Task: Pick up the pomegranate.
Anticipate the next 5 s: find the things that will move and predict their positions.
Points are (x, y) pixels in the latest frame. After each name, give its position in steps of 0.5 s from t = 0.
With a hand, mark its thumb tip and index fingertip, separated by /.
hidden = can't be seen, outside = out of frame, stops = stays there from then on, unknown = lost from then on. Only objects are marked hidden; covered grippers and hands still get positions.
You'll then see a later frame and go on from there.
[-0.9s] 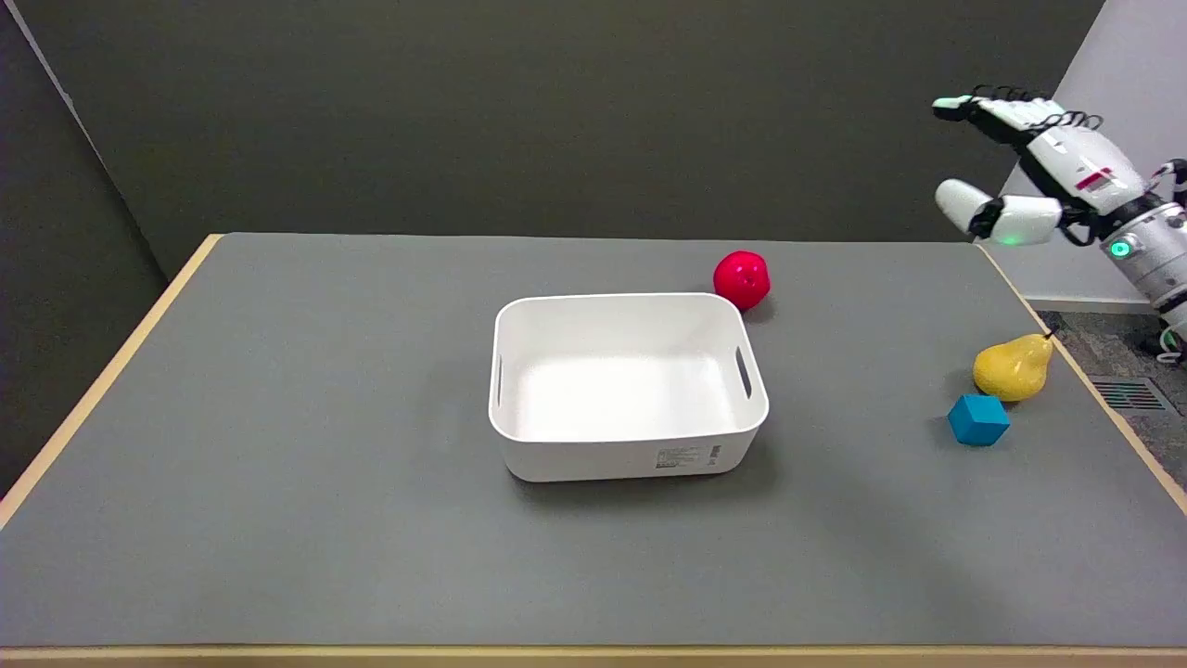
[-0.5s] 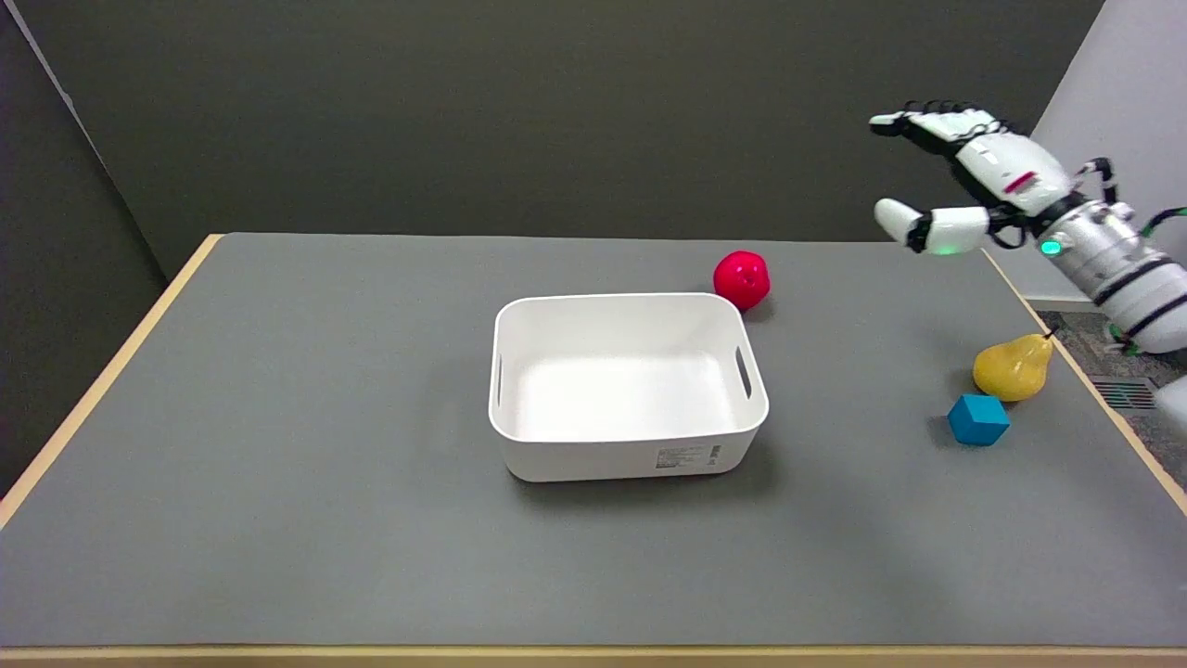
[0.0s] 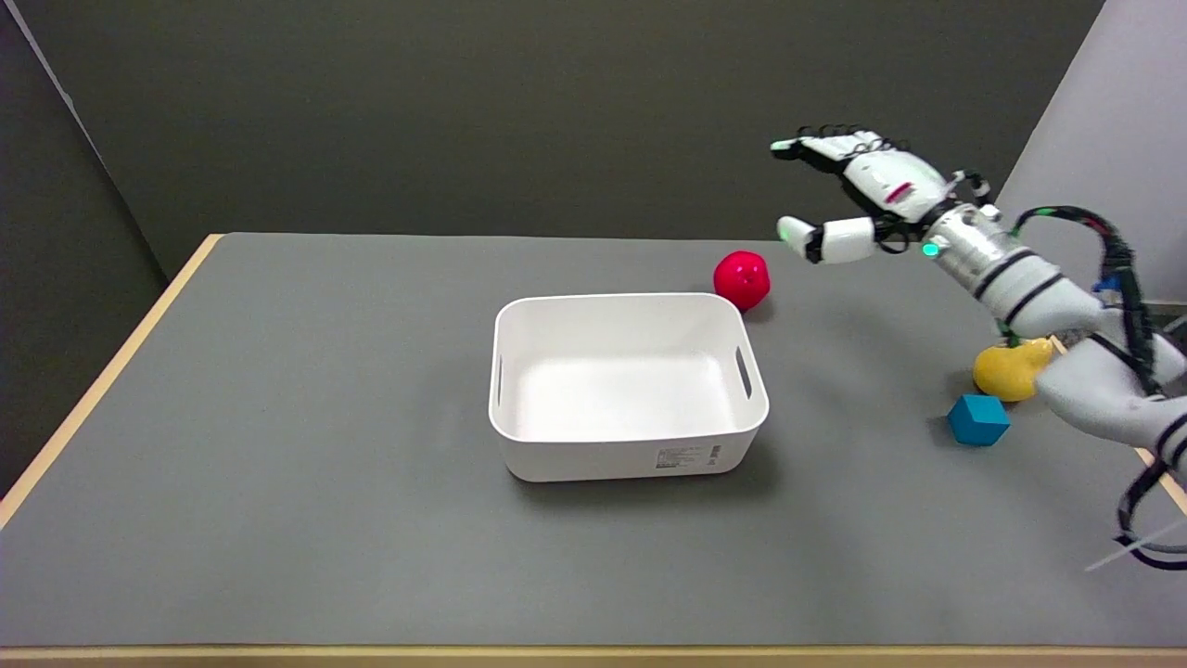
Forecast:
five-fingered robot hand: (783, 223)/(772, 147) (733, 238)/(725, 171) (729, 254)/(723, 189) (738, 263)/(733, 200) (738, 269)/(733, 208) (727, 282)/(721, 221) (720, 290)/(716, 228) (723, 301)/(717, 237) (729, 310)/(721, 244) (731, 312)/(736, 261) (728, 304)/(740, 252)

